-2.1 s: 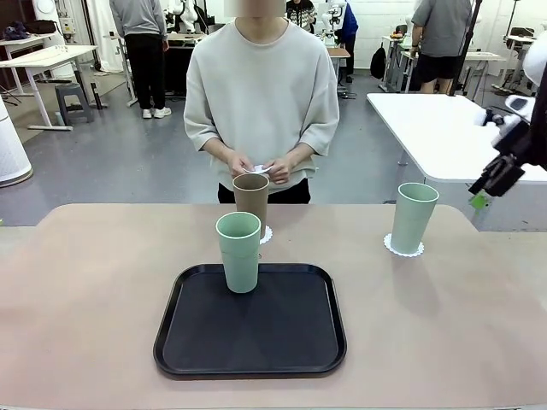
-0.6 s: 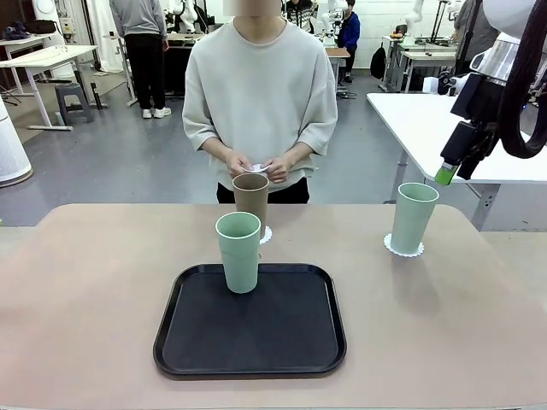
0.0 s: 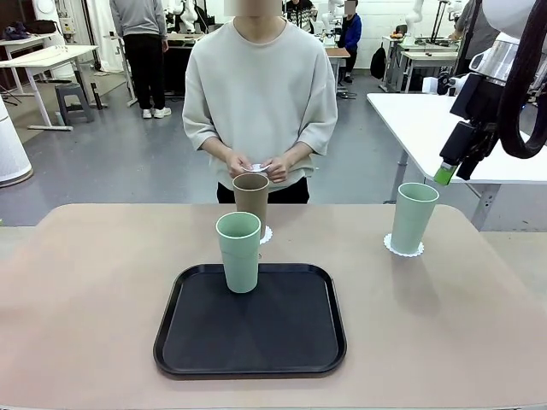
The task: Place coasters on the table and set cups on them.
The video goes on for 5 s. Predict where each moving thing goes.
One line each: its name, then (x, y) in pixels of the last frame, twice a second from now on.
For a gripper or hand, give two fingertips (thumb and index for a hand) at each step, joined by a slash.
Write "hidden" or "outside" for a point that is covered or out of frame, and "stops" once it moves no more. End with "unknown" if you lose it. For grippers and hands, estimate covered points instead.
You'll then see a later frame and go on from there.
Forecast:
white paper coaster: (256, 168) (256, 168) (256, 169) (224, 175) (193, 181) (140, 220) (97, 252) stops
hand on the left: (251, 167)/(248, 173) (251, 167)/(248, 173) (250, 167)/(246, 173) (217, 174)/(217, 180) (184, 180)/(187, 187) (133, 218)/(125, 217) (113, 237)/(99, 233) (216, 181)/(213, 189) (250, 167)/(248, 179) stops
hand on the right: (262, 165)/(265, 171) (262, 165)/(265, 171) (262, 167)/(265, 172) (254, 164)/(258, 172) (246, 161)/(250, 172) (248, 159)/(251, 171) (248, 159)/(251, 171) (241, 166)/(247, 174) (245, 162)/(243, 174) (243, 162)/(241, 174) (246, 165)/(245, 177)
robot's left gripper: outside outside outside outside outside outside outside outside outside outside (57, 146)/(47, 164)
robot's right gripper: (463, 178)/(441, 182) (495, 190)/(480, 161) (541, 189)/outside outside outside stops

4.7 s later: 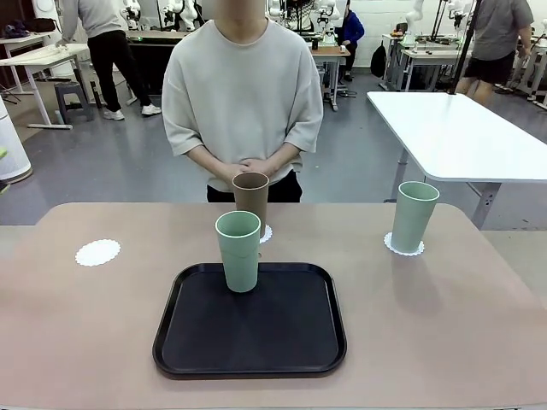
hand on the left: (249, 167)/(248, 179) (256, 170)/(254, 182) (259, 173)/(258, 186) (260, 174)/(259, 188) (238, 198)/(235, 210) (226, 205)/(221, 217) (221, 206)/(217, 218) stops
hand on the right: (241, 162)/(240, 174) (250, 167)/(249, 179) (257, 170)/(256, 184) (258, 170)/(257, 185) (284, 197)/(287, 209) (299, 204)/(302, 216) (303, 204)/(306, 217) stops
robot's left gripper: (2, 159)/(5, 191) (106, 171)/(90, 173) (140, 234)/(133, 211) (143, 254)/(141, 229) (143, 252)/(141, 227) (177, 247)/(183, 224) (167, 241)/(188, 219) (179, 242)/(192, 216) (184, 249)/(195, 222) (191, 248)/(200, 221) (198, 258)/(207, 233)

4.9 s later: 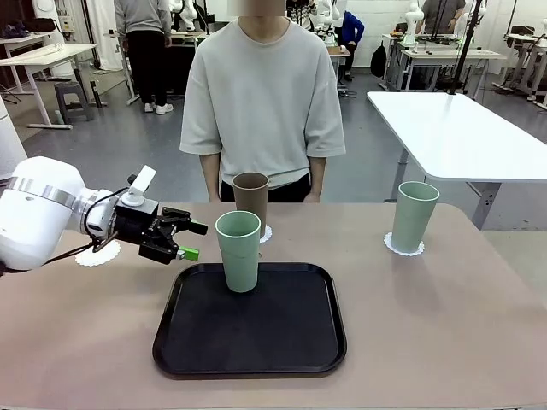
light green cup: (239, 252) (239, 252) (239, 252) (239, 252) (239, 252) (242, 254) (246, 256) (235, 242) (147, 158) (127, 160) (115, 160)
robot's left gripper: (199, 257)/(208, 232) (198, 262)/(208, 236) (216, 267)/(222, 243) (223, 271)/(229, 246) (229, 274)/(235, 250) (240, 280)/(247, 255) (256, 276)/(258, 268) (240, 267)/(248, 247) (156, 184)/(165, 168) (124, 182)/(134, 169) (122, 183)/(133, 170)

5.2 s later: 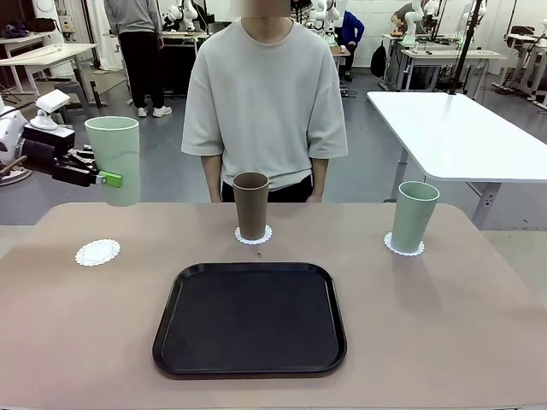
light green cup: (115, 160) (81, 149) (73, 165) (71, 187) (70, 202) (71, 204) (71, 205) (72, 209) (77, 216) (79, 218) (81, 222)
robot's left gripper: (122, 183)/(133, 170) (87, 168)/(103, 154) (87, 190)/(99, 174) (80, 211)/(92, 195) (75, 228)/(90, 213) (75, 226)/(90, 212) (75, 226)/(89, 212) (76, 229)/(91, 214) (82, 240)/(98, 222) (83, 240)/(99, 222) (85, 245)/(101, 227)

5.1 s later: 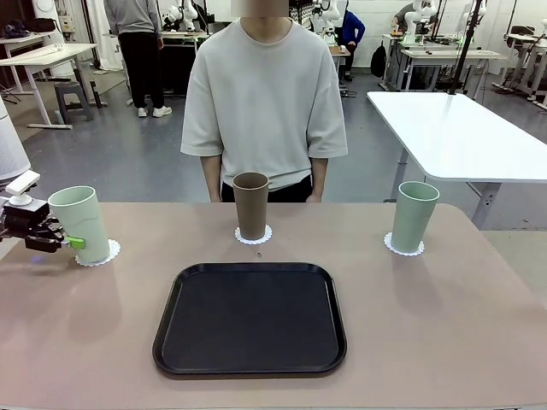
robot's left gripper: (85, 245)/(101, 227) (86, 247)/(102, 229) (83, 249)/(102, 229) (80, 253)/(100, 232) (78, 254)/(98, 233) (72, 256)/(93, 237) (51, 252)/(71, 232) (30, 210)/(39, 188) (47, 205)/(37, 185) (41, 210)/(26, 196) (43, 210)/(28, 196)

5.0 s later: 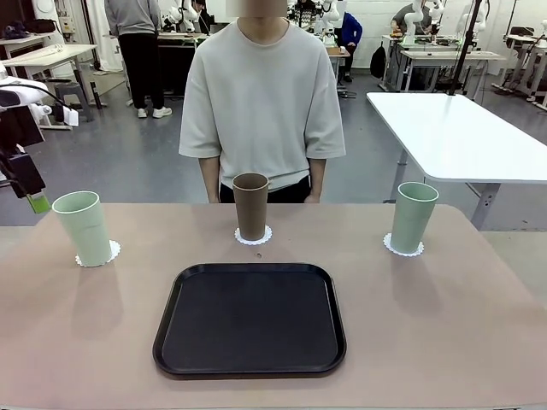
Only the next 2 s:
robot's left gripper: (43, 210)/(28, 196) (41, 156)/(30, 175) outside outside outside

